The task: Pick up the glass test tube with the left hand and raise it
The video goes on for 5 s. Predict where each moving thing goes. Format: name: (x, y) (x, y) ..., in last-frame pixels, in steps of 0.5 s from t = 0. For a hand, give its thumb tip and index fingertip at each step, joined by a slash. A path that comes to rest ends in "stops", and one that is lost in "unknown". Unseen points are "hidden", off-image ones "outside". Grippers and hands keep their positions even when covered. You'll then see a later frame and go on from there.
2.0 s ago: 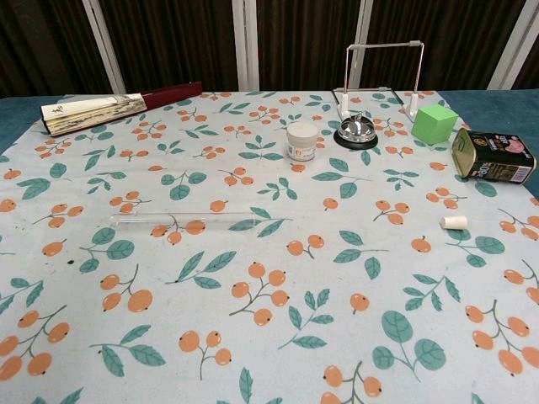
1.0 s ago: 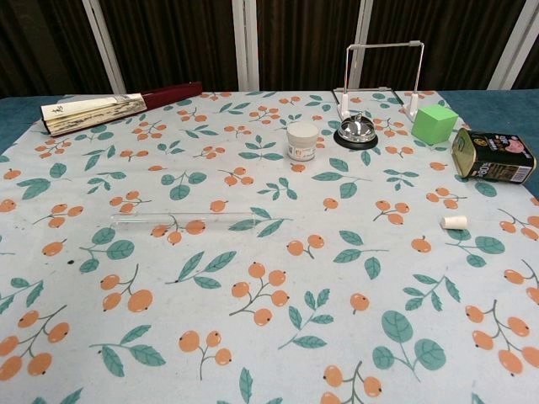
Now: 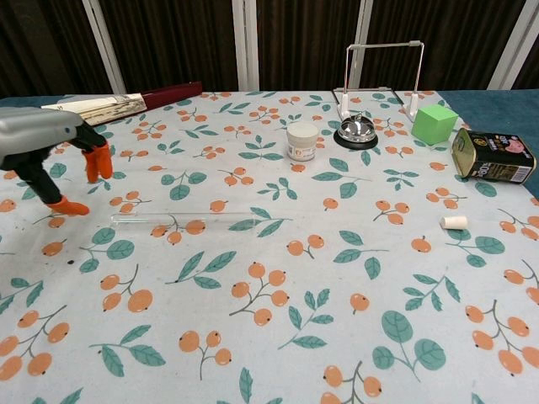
clear glass test tube: (184, 222) (184, 222) (184, 222) (187, 202) (186, 167) (173, 105) (163, 71) (165, 67) (170, 66) stops
left robot hand: (88, 211)/(107, 177) (143, 228)/(156, 203) (163, 231)/(168, 213) (166, 214)/(171, 197) (164, 182)/(167, 164) (150, 124)/(152, 104) (141, 92)/(142, 72) (143, 89)/(144, 69) (149, 88)/(149, 68) stops
right robot hand: outside outside outside outside outside outside (494, 240)/(481, 213) (476, 234)/(465, 207) (464, 229)/(456, 205) (461, 231)/(457, 210) (460, 232)/(458, 213)

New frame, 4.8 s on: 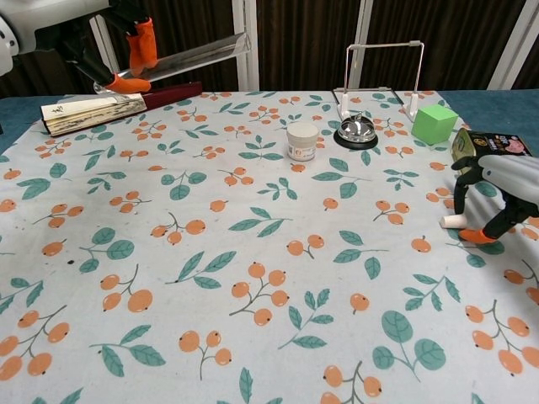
clear glass test tube: (172, 65) (171, 64) (171, 63) (174, 62) (195, 68) (224, 73) (242, 70) (246, 65) (251, 67) (250, 73) (256, 75)
white rubber stopper: (454, 221) (453, 221) (453, 219) (446, 196) (427, 127) (402, 60) (385, 22) (374, 7) (356, 4) (347, 2) (349, 3)
left robot hand: (149, 86)/(150, 66) (149, 85)/(150, 66) (149, 84)/(150, 65) (152, 84)/(153, 65) (174, 90)/(174, 71) (203, 96)/(202, 78) (224, 97)/(220, 80) (232, 96)/(227, 80) (236, 97)/(231, 81) (235, 103)/(230, 87) (242, 106)/(237, 90)
right robot hand: (461, 233)/(459, 213) (458, 231)/(456, 213) (455, 228)/(454, 211) (448, 205)/(446, 189) (429, 137)/(427, 119) (405, 71)/(404, 52) (388, 33)/(388, 13) (378, 17)/(376, 2) (361, 13)/(358, 0) (353, 8)/(349, 0) (354, 10)/(351, 0)

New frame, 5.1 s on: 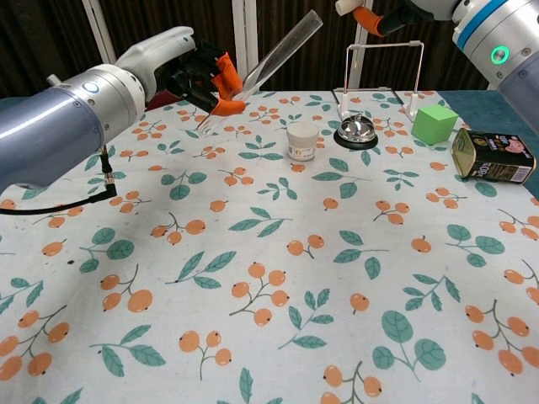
clear glass test tube: (258, 75) (264, 74) (268, 76) (269, 77) (269, 77) (271, 77) (272, 79) (274, 79) (272, 81) stops
white rubber stopper: (349, 3) (351, 5) (352, 6) (350, 7) (347, 7) (344, 8) (342, 10) (340, 12) (339, 14) (337, 17) (337, 18)
left robot hand: (244, 106)/(238, 91) (250, 105)/(244, 90) (254, 107)/(248, 92) (254, 108)/(248, 93) (255, 108)/(249, 93) (256, 108)/(251, 94) (258, 110)/(252, 96) stops
right robot hand: (355, 11)/(351, 0) (356, 12)/(352, 0) (356, 13)/(353, 0) (355, 14)/(351, 0) (352, 15)/(348, 0) (349, 16)/(345, 0) (347, 19)/(345, 1) (345, 20)/(342, 1) (344, 23)/(343, 3) stops

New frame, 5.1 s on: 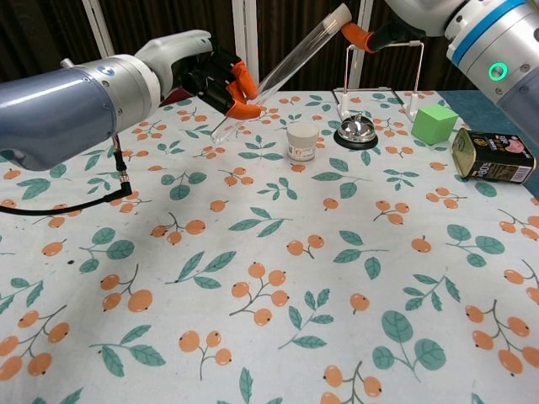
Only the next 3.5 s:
clear glass test tube: (270, 82) (271, 84) (272, 82) (271, 81) (264, 85) (231, 134) (212, 177) (204, 198)
white rubber stopper: (337, 19) (338, 21) (341, 19) (338, 17) (333, 28) (308, 105) (290, 164) (278, 200)
left robot hand: (259, 111)/(253, 98) (261, 112)/(255, 98) (262, 108)/(256, 94) (261, 107)/(254, 92) (252, 111)/(247, 95) (216, 152)/(216, 135) (195, 191)/(197, 174) (173, 206)/(188, 172)
right robot hand: (344, 26)/(342, 5) (344, 28)/(344, 7) (348, 29)/(349, 5) (356, 30)/(360, 2) (379, 34)/(383, 5) (406, 28)/(413, 1) (419, 28)/(427, 0) (438, 45)/(444, 11)

